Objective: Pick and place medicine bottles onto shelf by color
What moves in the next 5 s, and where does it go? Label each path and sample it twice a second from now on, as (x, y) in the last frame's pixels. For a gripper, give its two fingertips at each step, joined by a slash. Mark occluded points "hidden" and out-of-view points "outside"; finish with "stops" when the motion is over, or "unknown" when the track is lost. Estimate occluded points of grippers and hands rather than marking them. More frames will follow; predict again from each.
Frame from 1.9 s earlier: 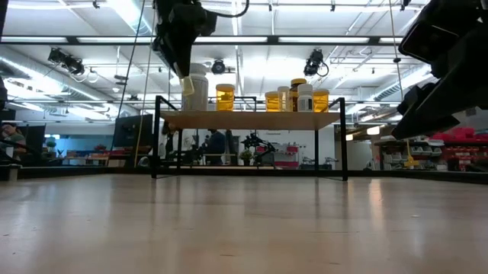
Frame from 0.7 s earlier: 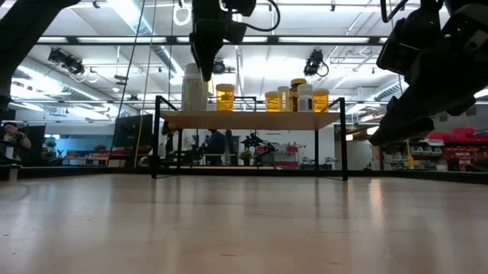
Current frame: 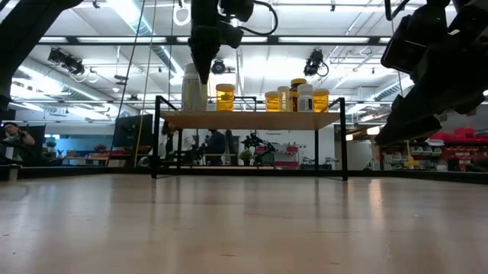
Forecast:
small pale yellow bottle: (204, 87) (204, 86) (176, 86) (184, 90) (192, 100) stops
robot's left gripper: (203, 85)/(204, 84) (204, 83)/(204, 82) (171, 83)/(169, 81) (186, 87)/(185, 87) (192, 98)/(191, 98) (187, 103)/(187, 104) (189, 97)/(188, 97) (187, 97)/(187, 97) (185, 97)/(184, 97) (182, 94)/(181, 95) (170, 81)/(171, 82)
robot's right gripper: (389, 124)/(376, 143) (396, 123)/(382, 143) (395, 117)/(382, 139) (388, 113)/(376, 136) stops

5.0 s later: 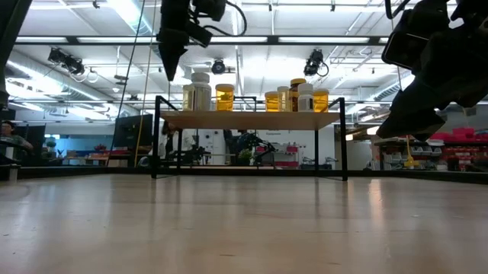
robot's left gripper: (170, 81)/(171, 82) (165, 62)/(172, 59) (147, 47)/(150, 45) (117, 55)/(119, 49) (141, 9)/(143, 0) outside outside (74, 12)/outside outside outside outside
robot's right gripper: (391, 113)/(378, 136) (395, 110)/(381, 133) (373, 74)/(358, 100) (274, 62)/(266, 86) (84, 50)/(111, 80) outside outside/(6, 115) outside (4, 109)/(46, 127) (45, 141)/(83, 150) (38, 130)/(78, 143)

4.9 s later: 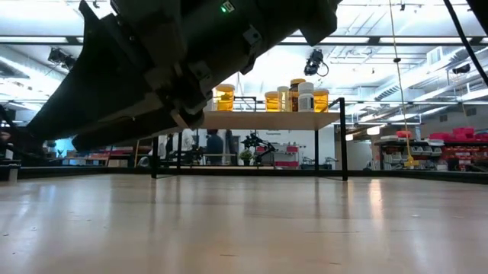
translucent teal pill bottle: hidden hidden hidden hidden hidden hidden (25, 128) (81, 126) (144, 120) (188, 114) (159, 149)
robot's left gripper: outside outside outside outside (1, 160)/outside (7, 159)/(3, 161) (52, 141)/(51, 142) (122, 123)/(123, 124) (219, 100)/(220, 96) (250, 77)/(251, 72) (252, 68)/(253, 63)
robot's right gripper: (38, 131)/(78, 144) (37, 130)/(78, 144) (37, 131)/(78, 144) (38, 133)/(78, 145) (54, 150)/(90, 158) (63, 126)/(98, 138) (126, 65)/(149, 83) (210, 132)/(224, 132) (294, 87)/(298, 100) (260, 65)/(265, 77) (229, 113)/(236, 120)

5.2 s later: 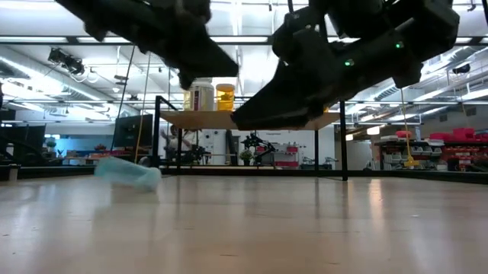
translucent teal pill bottle: (128, 174) (120, 182) (120, 182) (130, 177) (139, 171) (149, 166) (186, 130) (223, 93) (261, 57) stops
robot's left gripper: (240, 72)/(241, 68) (140, 110)/(138, 104) (111, 138)/(112, 115) (103, 192)/(107, 178) (104, 192)/(108, 185) (137, 178)/(138, 173) (224, 113)/(228, 107) (257, 58)/(261, 51) (263, 62)/(267, 53) stops
robot's right gripper: (233, 118)/(236, 127) (234, 115)/(237, 124) (240, 126)/(241, 133) (239, 133)/(241, 138) (239, 135)/(241, 140) (239, 134)/(241, 139) (248, 43)/(252, 60) (283, 43)/(284, 61) (249, 34)/(251, 56) (247, 35)/(250, 54) (248, 38)/(251, 53)

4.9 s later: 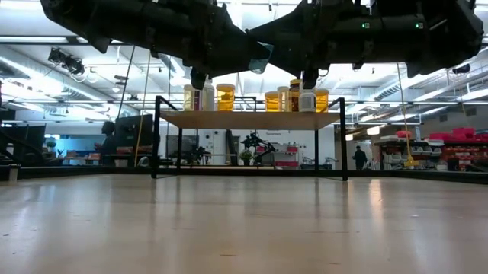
translucent teal pill bottle: (262, 58) (261, 57) (261, 57) (257, 59) (251, 63) (246, 68) (247, 74) (254, 81) (252, 87) (247, 93) (243, 99)
robot's left gripper: (262, 62)/(266, 53) (261, 65)/(265, 57) (262, 63)/(266, 54) (257, 60)/(263, 50) (231, 62)/(236, 54) outside outside outside outside outside outside
robot's right gripper: (248, 38)/(251, 53) (249, 32)/(251, 45) (249, 32)/(250, 44) (249, 39)/(251, 49) (252, 51)/(257, 58) (227, 60)/(234, 62) (239, 71)/(245, 74) (244, 77)/(251, 80) (238, 67)/(244, 69) (223, 87)/(229, 89) (231, 101)/(237, 103)

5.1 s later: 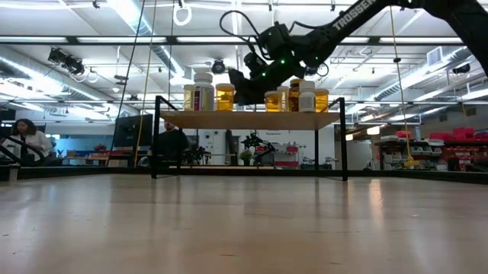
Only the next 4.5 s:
robot's right gripper: (231, 101)/(237, 104) (229, 105)/(235, 107) (228, 106)/(235, 109) (226, 100)/(233, 103) (236, 83)/(244, 87) (262, 51)/(271, 64) (369, 67)/(375, 79) outside outside outside

